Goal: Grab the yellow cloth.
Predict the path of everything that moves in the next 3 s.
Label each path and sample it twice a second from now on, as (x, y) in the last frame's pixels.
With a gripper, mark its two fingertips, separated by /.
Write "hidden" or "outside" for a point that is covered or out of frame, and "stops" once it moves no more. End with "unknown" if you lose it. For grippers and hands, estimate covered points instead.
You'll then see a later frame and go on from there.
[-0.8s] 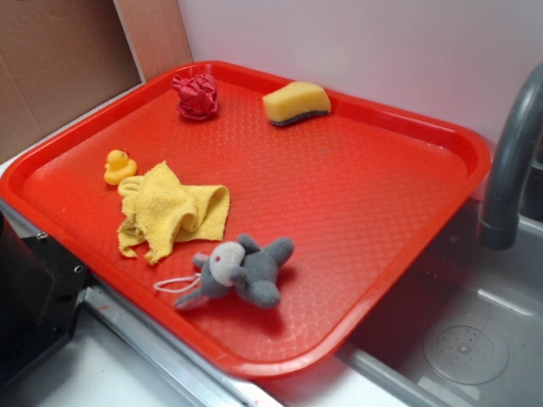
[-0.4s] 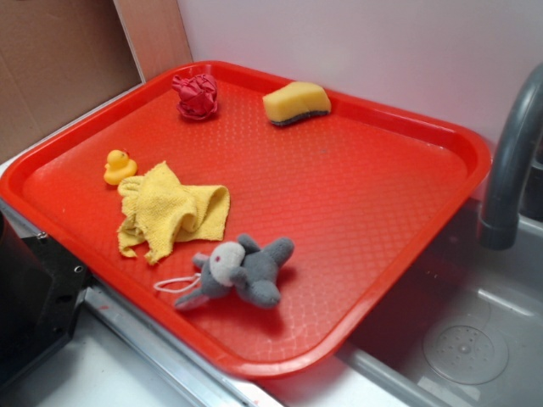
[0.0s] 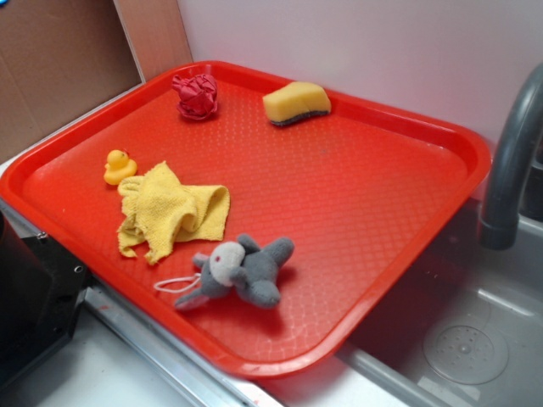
yellow cloth: (168, 212) (168, 212) (168, 212) (168, 212) (170, 215) (168, 182) (161, 124)
robot's right gripper: (13, 11)/outside (70, 78)/(147, 41) (120, 150)/(187, 117) (135, 197)/(196, 169) (140, 216)/(193, 191) (151, 207)/(177, 196) (166, 111)/(188, 110)

